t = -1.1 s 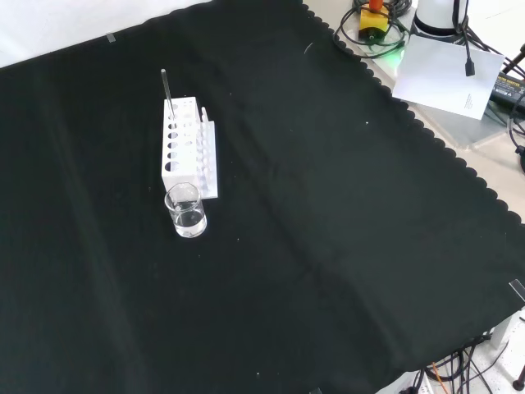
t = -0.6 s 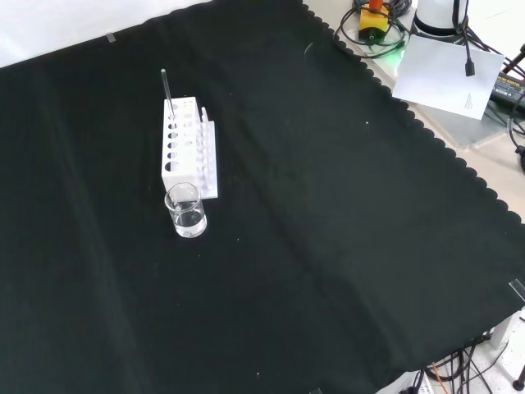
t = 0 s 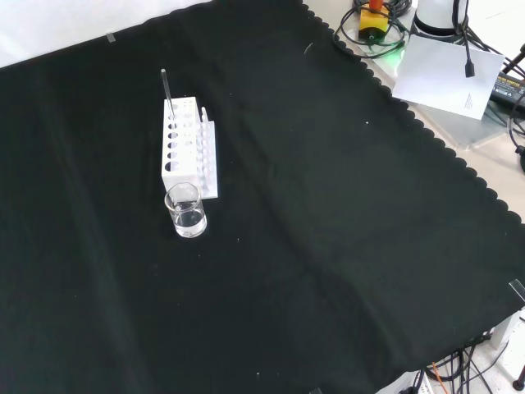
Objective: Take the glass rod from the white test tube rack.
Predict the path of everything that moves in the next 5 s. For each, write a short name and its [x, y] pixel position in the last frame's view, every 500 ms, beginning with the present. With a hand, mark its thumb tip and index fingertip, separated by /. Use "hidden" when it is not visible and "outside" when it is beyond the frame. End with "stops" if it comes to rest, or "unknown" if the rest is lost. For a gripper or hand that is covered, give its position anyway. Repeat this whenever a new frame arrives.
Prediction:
white robot hand: outside outside outside [189, 8]/[128, 0] [185, 19]/[123, 10] [184, 39]/[124, 31] [183, 52]/[127, 48] [180, 61]/[130, 62] [178, 71]/[133, 76] [177, 78]/[141, 85] [177, 82]/[154, 86]

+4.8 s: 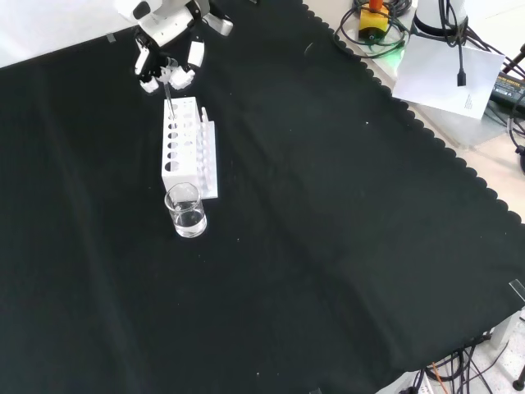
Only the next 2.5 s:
glass rod: [172, 112] [174, 113] [169, 101] [175, 85] [181, 69] [186, 57]
white robot hand: [178, 80]/[150, 86] [176, 84]/[160, 85] [175, 67]/[157, 70] [183, 46]/[165, 48] [191, 25]/[173, 27] [197, 9]/[179, 10]

